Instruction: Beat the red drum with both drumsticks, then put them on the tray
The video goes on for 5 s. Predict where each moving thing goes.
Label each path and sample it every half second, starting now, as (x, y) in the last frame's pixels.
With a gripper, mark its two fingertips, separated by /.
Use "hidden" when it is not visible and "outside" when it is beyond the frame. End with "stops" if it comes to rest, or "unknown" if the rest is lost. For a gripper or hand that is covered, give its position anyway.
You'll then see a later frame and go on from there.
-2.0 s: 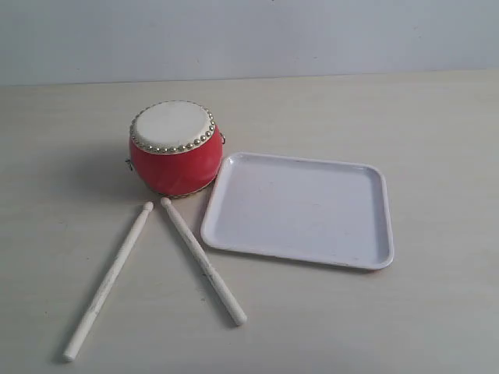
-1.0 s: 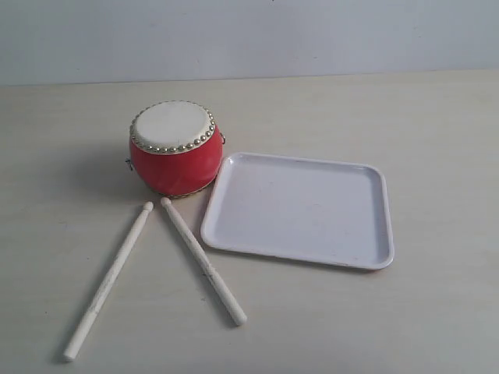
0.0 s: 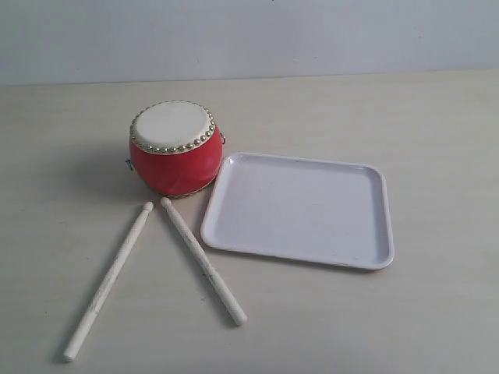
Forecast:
robot's left gripper: outside outside outside outside outside (75, 221)/(75, 221) (74, 231)/(75, 231) (77, 251)/(92, 255) (66, 277)/(98, 287) (89, 273)/(120, 281) (103, 272)/(133, 281)

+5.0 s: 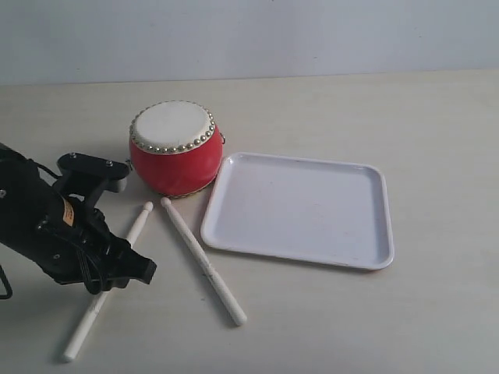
white wooden drumstick: (108, 281) (108, 281) (108, 281) (108, 281) (116, 284) (115, 283) (94, 277) (96, 213) (115, 137) (114, 128) (107, 93)
white wooden drumstick: (204, 262) (204, 262) (204, 262) (204, 262) (204, 262) (214, 270) stops
robot's left gripper: (103, 272)/(133, 281) (110, 269)/(139, 279) (103, 271)/(133, 280) (109, 268)/(138, 277) (119, 270)/(144, 278) (125, 272)/(137, 277) (108, 263)/(120, 269) (106, 199)/(119, 205) (121, 127)/(135, 133) (119, 117)/(133, 124) (117, 92)/(131, 99)

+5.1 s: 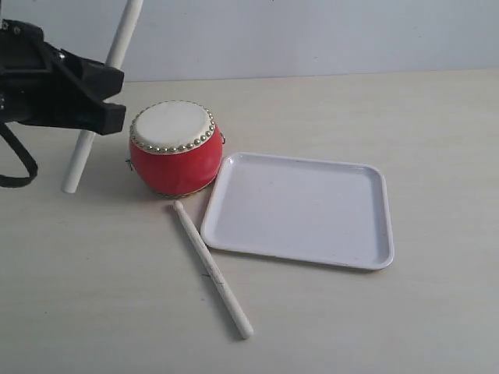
white wooden drumstick: (105, 84) (76, 64) (56, 65) (53, 67) (52, 70) (51, 73) (50, 76) (49, 78) (48, 80) stops
robot's left gripper: (107, 75)/(123, 82) (64, 21)/(82, 29) (56, 40)/(74, 48) (55, 43)/(73, 51) (54, 47)/(72, 55) (53, 50)/(71, 57) (52, 53)/(70, 60) (51, 57)/(68, 65) (49, 62)/(67, 70) stops
robot's right gripper: outside outside (391, 70)/(392, 69) (285, 160)/(285, 159) (189, 214)/(190, 214) (151, 242)/(173, 226) (147, 174)/(173, 158) (86, 159)/(104, 147) (99, 122)/(99, 121) (95, 123)/(95, 123) (94, 124)/(94, 124)

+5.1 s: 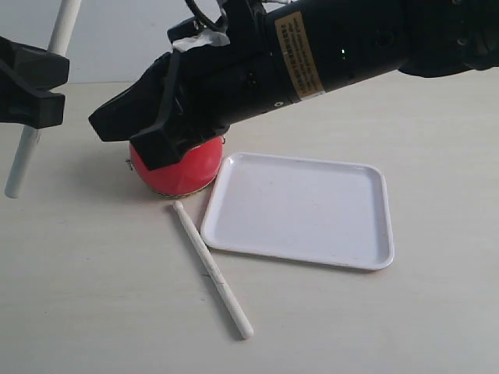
white wooden drumstick: (48, 83) (48, 83) (48, 83) (48, 83) (48, 83) (48, 83) (48, 83) (48, 83) (39, 101) (24, 132) (10, 164)
white wooden drumstick: (214, 270) (214, 270) (214, 270) (214, 270) (214, 270) (214, 270) (211, 269) (205, 269) (204, 269) (207, 269) (209, 269)
robot's left gripper: (49, 62)/(67, 70) (49, 62)/(67, 70) (49, 62)/(66, 70) (49, 62)/(66, 70) (49, 62)/(66, 70) (49, 62)/(66, 70) (49, 62)/(66, 70) (49, 62)/(66, 70) (49, 62)/(66, 70) (38, 85)/(56, 93) (4, 144)/(23, 150)
robot's right gripper: (91, 127)/(91, 127) (84, 136)/(84, 136) (179, 146)/(179, 145) (201, 191)/(202, 191) (215, 249)/(225, 239) (197, 291)/(222, 266) (210, 298)/(228, 278) (213, 300)/(228, 283) (209, 291)/(217, 280) (213, 291)/(221, 280) (221, 295)/(230, 284)

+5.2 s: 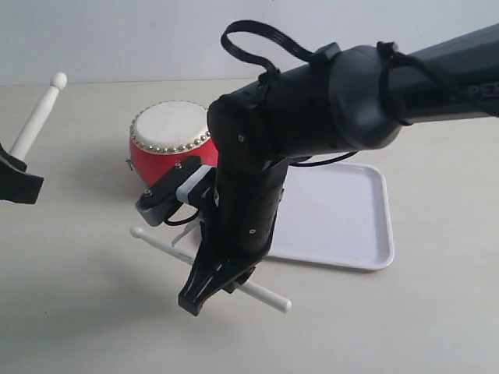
white wooden drumstick: (4, 176) (40, 182) (76, 183) (77, 176) (51, 155) (41, 142) (56, 141) (71, 140) (74, 149) (78, 143) (83, 122)
white wooden drumstick: (211, 269) (226, 215) (244, 157) (217, 129) (240, 112) (254, 103) (255, 105) (256, 107) (258, 108) (259, 115) (268, 131)
robot's left gripper: (1, 168)/(20, 173) (58, 195)/(73, 200) (85, 168)/(99, 175) (86, 161)/(100, 169) (55, 150)/(70, 155) (43, 135)/(57, 145) (77, 128)/(86, 139) (95, 130)/(103, 142) (93, 119)/(102, 131) (83, 154)/(91, 165) (90, 110)/(100, 121)
robot's right gripper: (223, 290)/(232, 278) (225, 260)/(234, 247) (257, 179)/(266, 167) (233, 153)/(242, 141) (243, 132)/(252, 121) (279, 127)/(284, 114) (278, 120)/(281, 107) (274, 117)/(278, 104) (291, 152)/(292, 139) (280, 111)/(284, 98) (289, 151)/(291, 139)

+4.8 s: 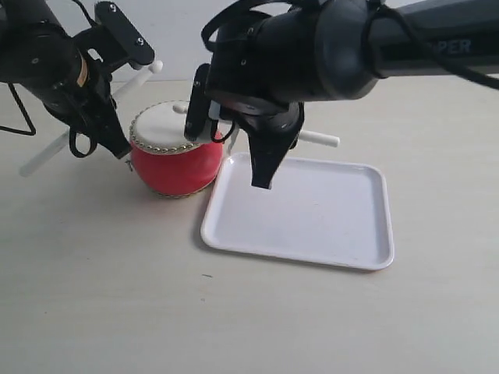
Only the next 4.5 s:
white wooden drumstick: (90, 119) (80, 135) (80, 145) (86, 128) (105, 112) (185, 75) (249, 97) (295, 132) (297, 149) (288, 153)
white wooden drumstick: (257, 125) (267, 127) (262, 122) (276, 125) (292, 108) (307, 114) (326, 115) (343, 118) (348, 137) (349, 144)
robot's left gripper: (97, 111)/(106, 122) (90, 140)/(99, 151) (76, 123)/(86, 134) (85, 153)/(92, 164) (94, 126)/(104, 136) (177, 64)/(191, 70) (290, 95)/(302, 96) (297, 135)/(307, 136) (299, 151)/(310, 151) (288, 156)/(299, 154)
robot's right gripper: (282, 138)/(284, 126) (293, 131)/(296, 119) (293, 156)/(295, 144) (291, 124)/(295, 112) (300, 129)/(308, 119) (322, 143)/(331, 135) (349, 140)/(358, 133) (345, 140)/(355, 133) (349, 163)/(359, 157) (343, 169)/(353, 164)

